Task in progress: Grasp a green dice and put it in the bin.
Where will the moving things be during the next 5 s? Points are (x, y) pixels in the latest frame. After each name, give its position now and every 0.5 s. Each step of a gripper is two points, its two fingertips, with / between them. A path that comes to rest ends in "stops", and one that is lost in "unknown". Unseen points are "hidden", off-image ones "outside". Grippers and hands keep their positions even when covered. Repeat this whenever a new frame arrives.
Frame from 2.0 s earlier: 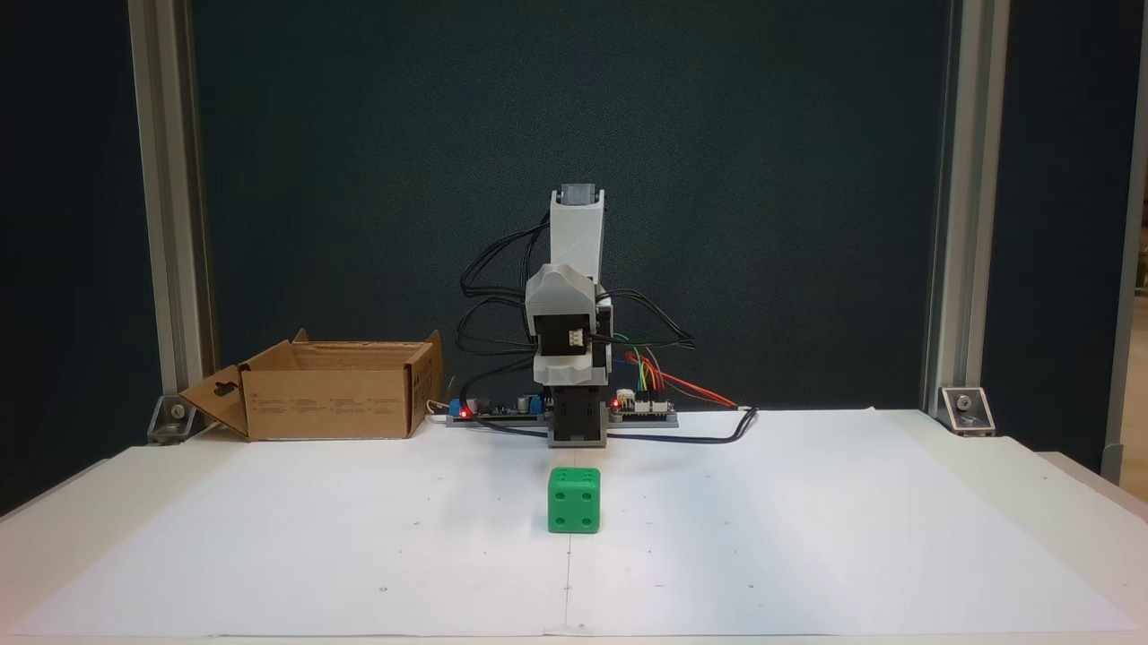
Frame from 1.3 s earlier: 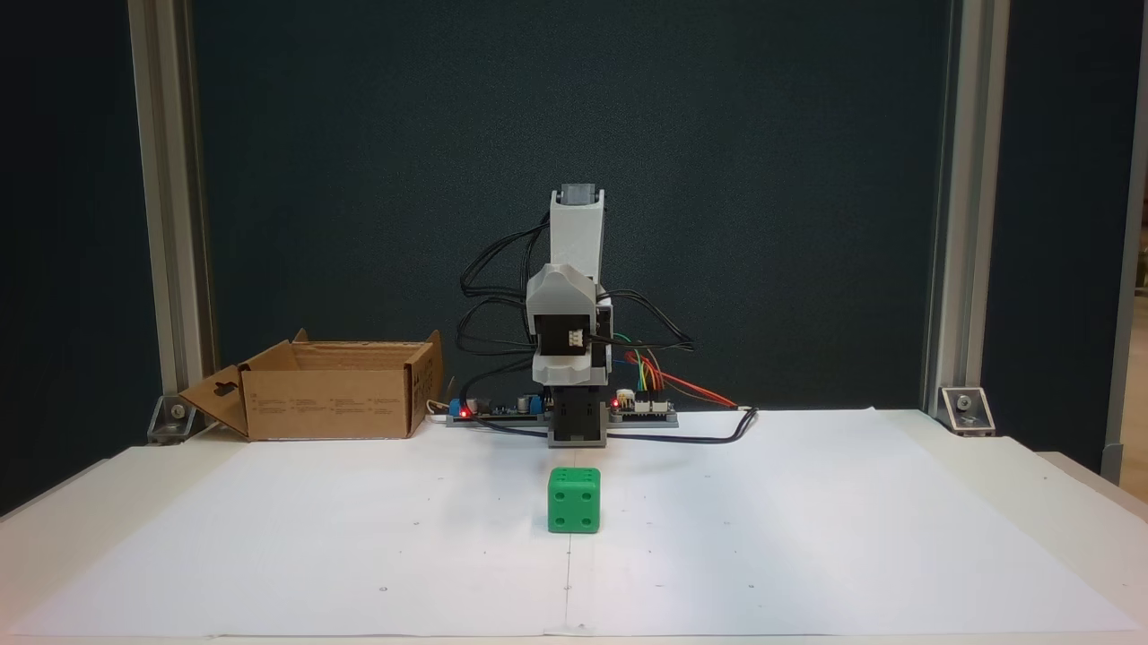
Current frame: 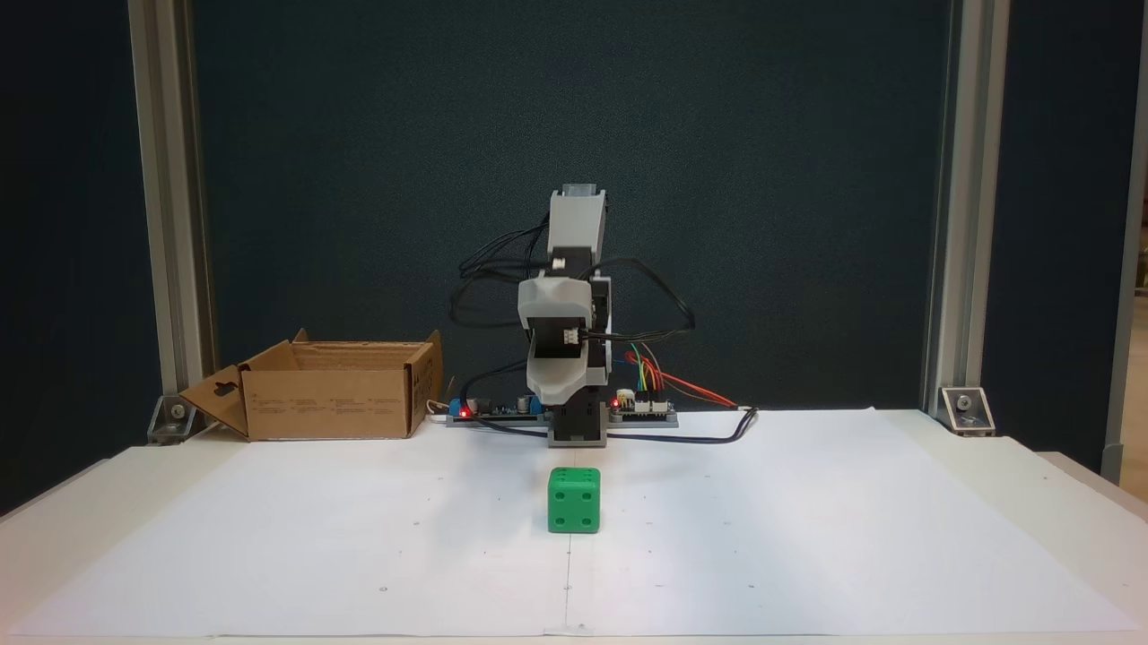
gripper: (549, 301)/(558, 375) (549, 331)/(562, 379) (562, 336)/(573, 355) (564, 372)/(578, 374) (571, 406)/(583, 398) (581, 429)/(590, 414) (582, 445)/(591, 428) (579, 487)/(589, 460) (573, 515)/(585, 481) (563, 539)/(578, 504) (561, 544)/(577, 510)

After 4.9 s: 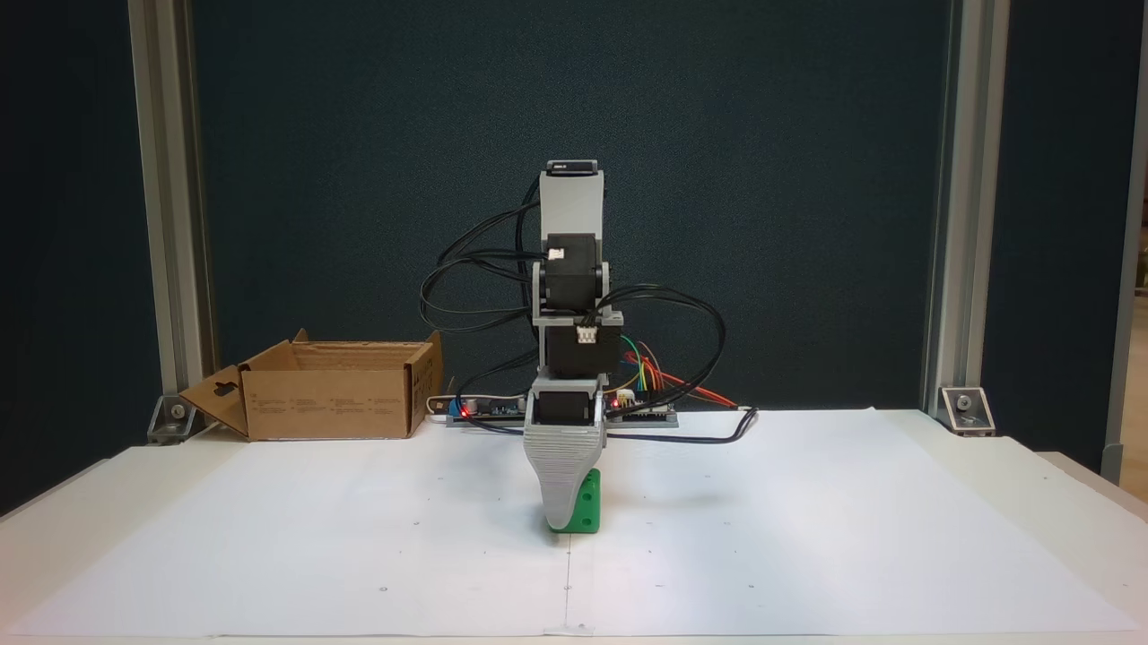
green dice: (574, 500) (574, 502) (574, 500) (552, 375) (506, 274) (384, 276) (350, 322) (323, 371) hidden hidden hidden
gripper: (561, 543)/(577, 509) (561, 548)/(575, 521) (567, 543)/(575, 527) (538, 427)/(551, 417) (487, 315)/(508, 316) (353, 281)/(385, 286) (321, 345)/(349, 348) (288, 366)/(331, 373) (241, 244)/(307, 275) (488, 259)/(521, 293) (548, 243)/(566, 306)

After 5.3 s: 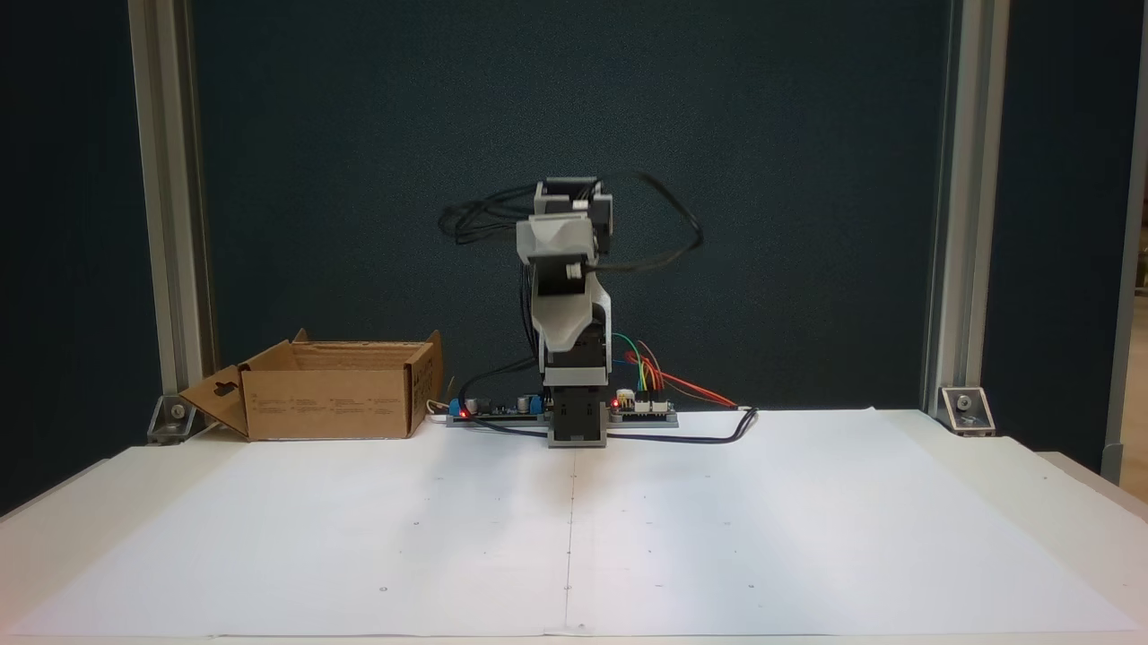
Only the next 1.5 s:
gripper: (547, 258)/(563, 329) (551, 352)/(565, 417) (555, 303)/(566, 378) (557, 305)/(566, 380)

